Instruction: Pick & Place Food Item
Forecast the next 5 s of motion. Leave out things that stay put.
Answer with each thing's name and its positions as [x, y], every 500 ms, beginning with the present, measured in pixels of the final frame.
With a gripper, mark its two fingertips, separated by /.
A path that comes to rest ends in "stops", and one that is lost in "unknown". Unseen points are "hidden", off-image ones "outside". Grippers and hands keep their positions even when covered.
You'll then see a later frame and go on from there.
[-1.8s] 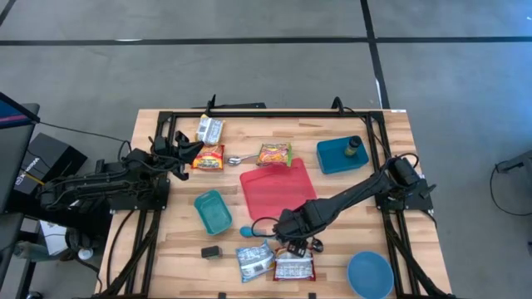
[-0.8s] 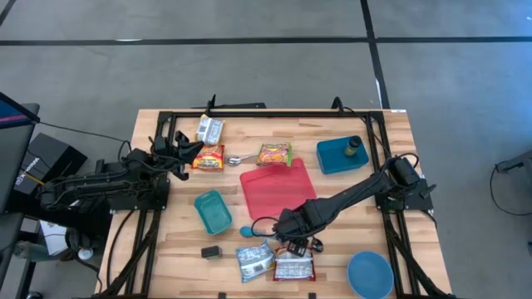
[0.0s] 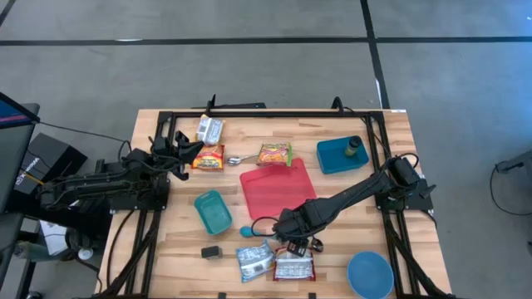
yellow-capped spice bottle: [292, 237] [291, 236] hidden hidden hidden hidden hidden hidden hidden [284, 136] [285, 135]
robot's right gripper: [299, 238]/[303, 226] [295, 238]/[299, 226] [289, 236]/[291, 223] [288, 220]/[291, 207] [285, 193]/[288, 180] [290, 163]/[295, 152] [298, 150]/[304, 140] [295, 152]/[301, 142] [288, 147]/[294, 137] [282, 140]/[288, 131] [284, 139]/[290, 131]

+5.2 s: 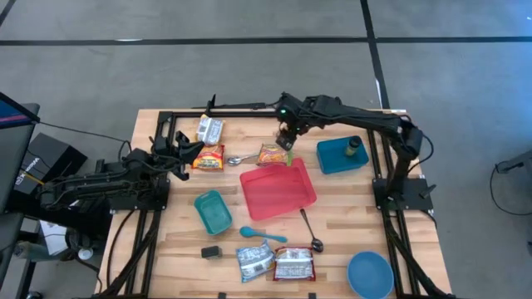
yellow-capped spice bottle: [285, 135] [315, 132] [333, 133] [338, 136] [340, 140] [341, 142] [341, 145] stops
robot's right gripper: [286, 135]/[292, 127] [311, 134]/[319, 127] [332, 136]/[342, 130] [330, 139]/[339, 132] [329, 147]/[337, 140] [332, 147]/[340, 141] stops

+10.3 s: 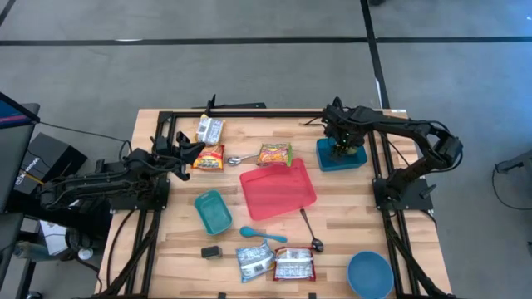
robot's left gripper: [206, 144]/[206, 144] [206, 144]/[206, 144] [206, 144]/[206, 144] [206, 144]/[206, 144] [206, 144]/[206, 144] [206, 144]/[206, 144] [206, 144]/[206, 144] [206, 145]/[206, 145] [208, 153]/[208, 154] [216, 165]/[216, 165] [218, 184]/[218, 185]
robot's right gripper: [337, 152]/[344, 143] [336, 154]/[345, 141] [331, 147]/[341, 133] [320, 137]/[332, 123] [297, 139]/[307, 123] [281, 157]/[287, 137] [271, 174]/[275, 152] [273, 181]/[277, 160] [274, 175]/[278, 160] [274, 162]/[275, 159] [275, 160]/[275, 160]

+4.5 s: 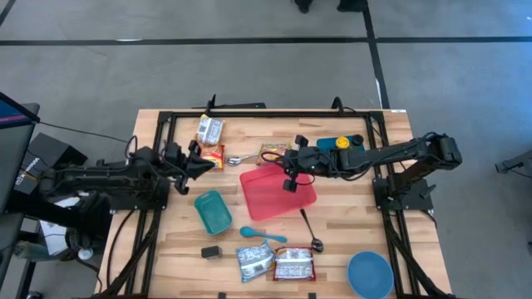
robot's left gripper: [216, 165]/[216, 165] [218, 184]/[218, 185] [209, 208]/[209, 208] [207, 220]/[206, 220] [213, 225]/[213, 225] [220, 235]/[220, 235] [216, 240]/[216, 240] [215, 243]/[215, 243] [211, 243]/[211, 243] [206, 250]/[206, 250] [212, 248]/[212, 248]

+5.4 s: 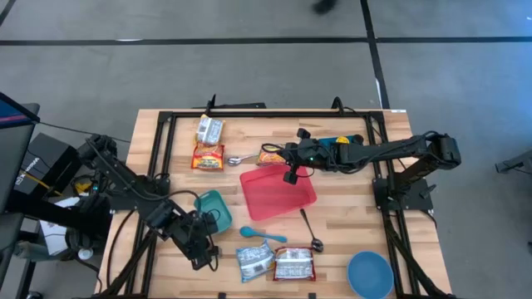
robot's left gripper: [210, 246]/[211, 249] [208, 246]/[210, 253] [209, 244]/[211, 253] [216, 253]/[217, 258] [220, 260]/[221, 263] [212, 253]/[212, 256] [210, 251]/[211, 256] [207, 243]/[210, 255] stops

